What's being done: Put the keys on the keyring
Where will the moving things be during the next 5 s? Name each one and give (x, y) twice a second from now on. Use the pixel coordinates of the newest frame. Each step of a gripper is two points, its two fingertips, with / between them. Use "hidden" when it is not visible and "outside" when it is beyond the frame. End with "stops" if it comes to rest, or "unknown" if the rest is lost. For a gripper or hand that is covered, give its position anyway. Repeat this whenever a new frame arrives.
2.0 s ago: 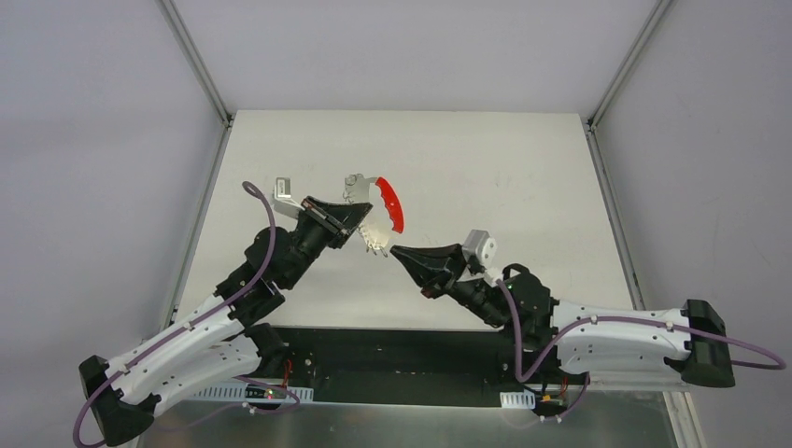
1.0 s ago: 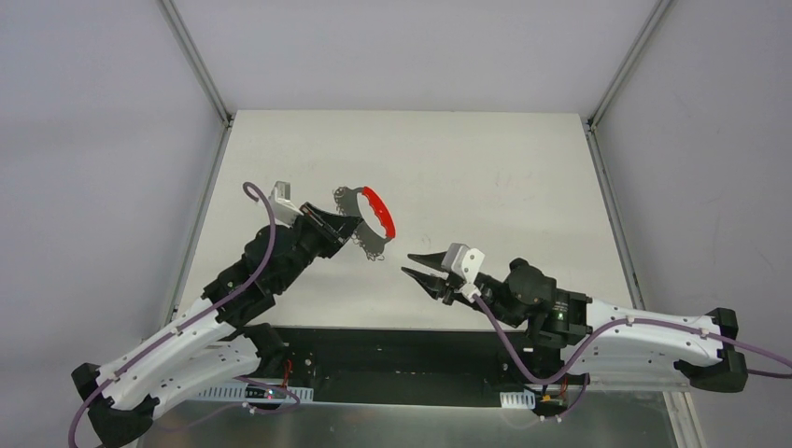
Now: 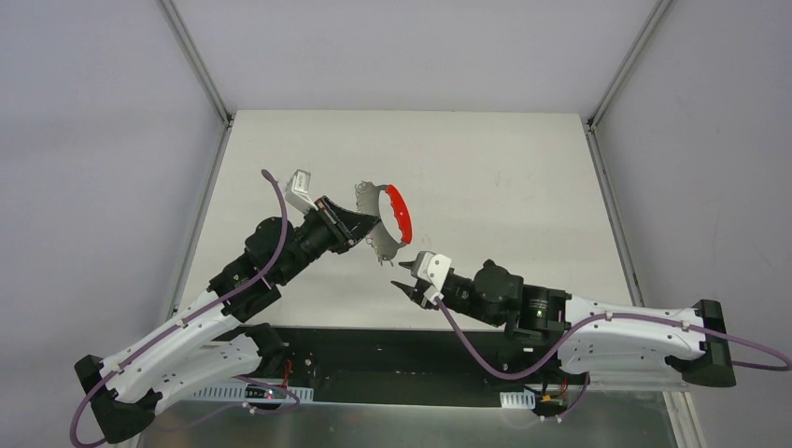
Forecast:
metal keyring holder with red handle: (384, 222) (384, 222) (384, 220) (381, 218) (382, 215) (385, 224) (401, 272) (419, 258) (421, 263) (408, 273) (399, 281)
robot's left gripper: (378, 218)/(378, 217) (377, 218)/(378, 218) (377, 217)/(377, 217) (373, 213)/(373, 213) (376, 211)/(376, 211) (369, 213)/(372, 211) (364, 219)/(368, 215) (382, 220)/(387, 221) (399, 243)/(399, 252) (396, 258)/(395, 265) (393, 259)/(392, 266)
robot's right gripper: (392, 280)/(398, 266) (388, 269)/(393, 261) (390, 260)/(390, 260) (397, 258)/(397, 258) (398, 253)/(398, 253) (400, 246)/(400, 246) (405, 245)/(405, 245) (410, 248)/(410, 248) (415, 254)/(415, 254) (406, 267)/(406, 267) (399, 272)/(399, 272)

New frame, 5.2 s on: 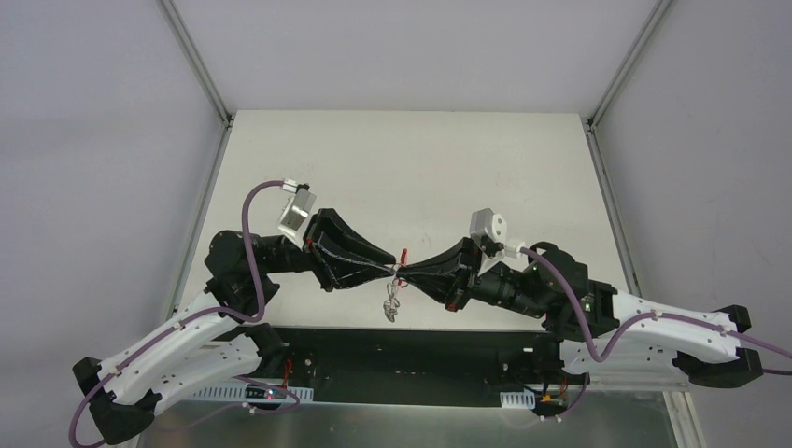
metal keyring holder with red handle: (396, 285) (394, 284) (392, 284) (401, 288) (411, 293) (411, 290) (405, 286) (405, 286) (406, 285) (403, 287) (416, 287)
robot's left gripper: (393, 259)/(391, 267) (394, 260)/(393, 265) (395, 262)/(395, 262) (398, 263)/(398, 263) (410, 270)/(410, 270) (409, 272)/(409, 272) (403, 268)/(403, 268) (402, 267)/(402, 267) (402, 266)/(402, 266) (402, 266)/(402, 266) (394, 244)/(395, 256)
robot's right gripper: (398, 272)/(398, 272) (397, 270)/(397, 270) (396, 271)/(396, 271) (400, 280)/(405, 265) (421, 297)/(425, 278) (423, 279)/(427, 264) (415, 280)/(416, 268) (407, 276)/(408, 266) (404, 273)/(405, 269) (403, 272)/(403, 272) (417, 270)/(417, 270)

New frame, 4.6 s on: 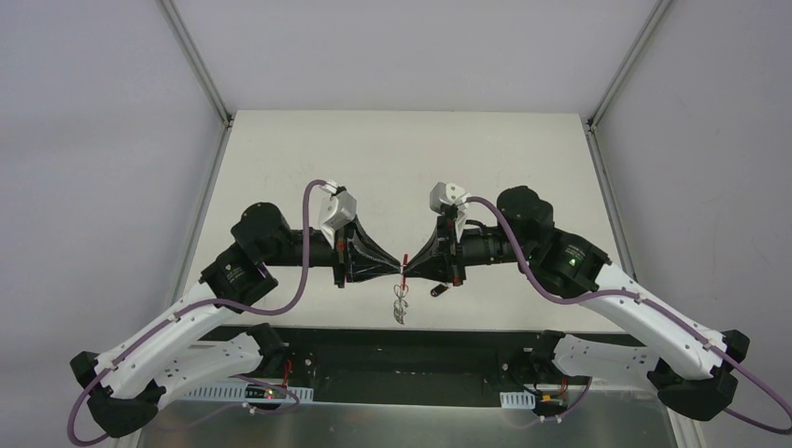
metal keyring holder with red handle: (402, 288) (421, 287) (461, 272) (477, 272) (488, 276) (485, 278) (482, 281) (482, 283) (483, 283) (482, 283) (470, 293)
black-headed key: (439, 290) (439, 290) (439, 290) (439, 290) (439, 290) (439, 290) (439, 290) (438, 289) (436, 288) (448, 275) (440, 261)
robot's left gripper: (401, 265)/(401, 266) (398, 238)/(401, 250) (414, 238)/(424, 249) (432, 267)/(442, 275) (452, 270)/(457, 282) (455, 274)/(457, 288) (453, 278)/(454, 290) (453, 282)/(454, 287) (453, 284)/(453, 284) (453, 269)/(453, 269) (445, 253)/(445, 253)
robot's right gripper: (403, 271)/(403, 271) (425, 268)/(425, 268) (470, 252)/(470, 252) (497, 248)/(497, 248) (498, 254)/(498, 254) (496, 259)/(496, 259) (493, 261)/(493, 261) (493, 261)/(493, 261) (494, 261)/(494, 261) (493, 261)/(493, 261) (484, 270)/(484, 270)

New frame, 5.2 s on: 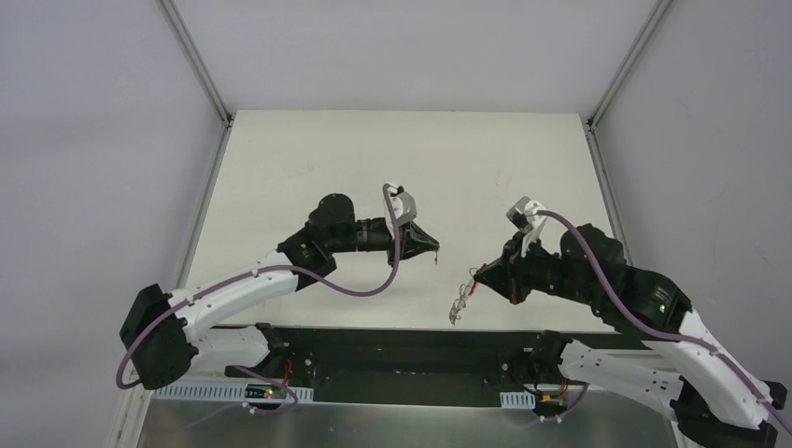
metal keyring holder with red handle: (464, 298) (444, 291) (427, 290) (423, 290) (420, 290) (418, 290) (417, 290) (419, 288) (427, 282) stops
black-headed key: (436, 254) (427, 259) (421, 265) (417, 269) (416, 268) (416, 267) (415, 268) (415, 271) (421, 269) (420, 274) (418, 277)
robot's left gripper: (440, 244)/(440, 244) (428, 248)/(428, 248) (424, 258)/(424, 258) (419, 260)/(419, 260) (419, 262)/(419, 262) (418, 263)/(418, 263) (419, 268)/(419, 268) (418, 272)/(418, 272) (420, 264)/(419, 274) (422, 245)/(422, 263) (427, 249)/(426, 262)
robot's right gripper: (474, 273)/(474, 273) (449, 275)/(449, 275) (433, 266)/(433, 266) (427, 272)/(427, 272) (424, 272)/(424, 272) (421, 271)/(421, 271) (422, 269)/(422, 269) (423, 267)/(423, 267) (435, 259)/(435, 259) (434, 264)/(434, 264) (429, 265)/(429, 265)

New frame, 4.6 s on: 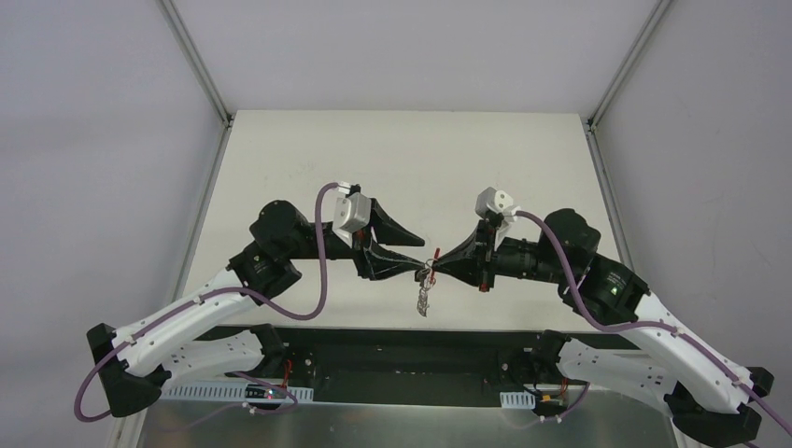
metal keyring holder with red handle: (428, 282) (424, 281) (423, 282) (424, 281) (423, 283) (418, 294) (417, 298) (419, 300) (420, 300) (424, 295) (423, 291)
black-headed key: (420, 275) (417, 277) (415, 276) (413, 276) (412, 278) (409, 287) (407, 292) (406, 294) (409, 293) (415, 288) (416, 284)
robot's left gripper: (425, 244)/(425, 261) (427, 251)/(426, 262) (426, 260)/(426, 260) (428, 259)/(428, 259) (426, 260)/(426, 260) (424, 274)/(424, 274) (423, 278)/(423, 278) (422, 280)/(422, 280) (419, 276)/(418, 284) (416, 268)/(415, 280) (419, 266)/(418, 278)
robot's right gripper: (432, 264)/(432, 264) (428, 264)/(428, 264) (426, 264)/(426, 264) (427, 264)/(427, 264) (429, 276)/(432, 264) (432, 285)/(435, 274) (422, 282)/(423, 276) (421, 282)/(421, 282) (420, 281)/(420, 281) (430, 275)/(430, 275) (430, 272)/(430, 272)

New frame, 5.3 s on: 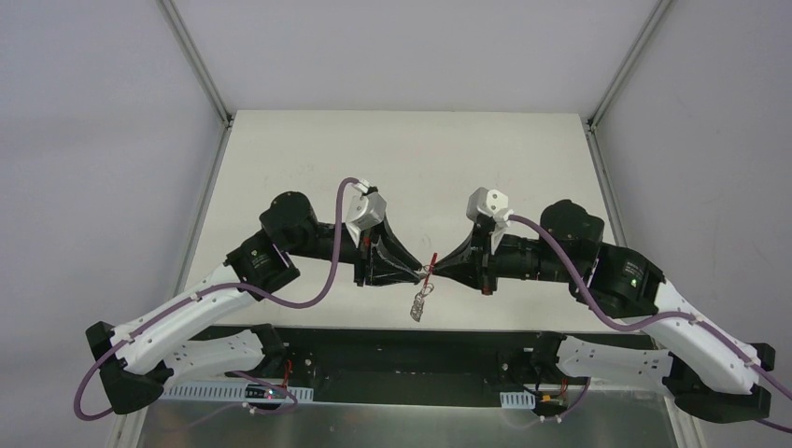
metal keyring holder with red handle: (424, 287) (428, 285) (432, 283) (427, 281) (425, 279) (414, 288) (417, 284) (418, 283) (415, 285) (413, 294) (411, 299)
black-headed key: (418, 275) (419, 277) (418, 281) (422, 281) (422, 277) (418, 282) (417, 280) (414, 279) (412, 279) (409, 287) (407, 292)
robot's left gripper: (423, 268)/(422, 275) (423, 272)/(423, 272) (423, 275)/(423, 275) (422, 273)/(421, 279) (410, 262)/(407, 281) (418, 256)/(416, 273) (418, 258)/(417, 268) (419, 262)/(419, 265) (419, 266)/(419, 266) (420, 274)/(420, 274) (413, 285)/(413, 285)
robot's right gripper: (432, 268)/(432, 268) (433, 267)/(433, 267) (427, 264)/(427, 264) (421, 262)/(421, 262) (423, 263)/(423, 263) (425, 265)/(425, 265) (424, 264)/(424, 264) (420, 262)/(420, 262) (423, 266)/(423, 263) (426, 277)/(428, 269) (422, 284)/(423, 276)

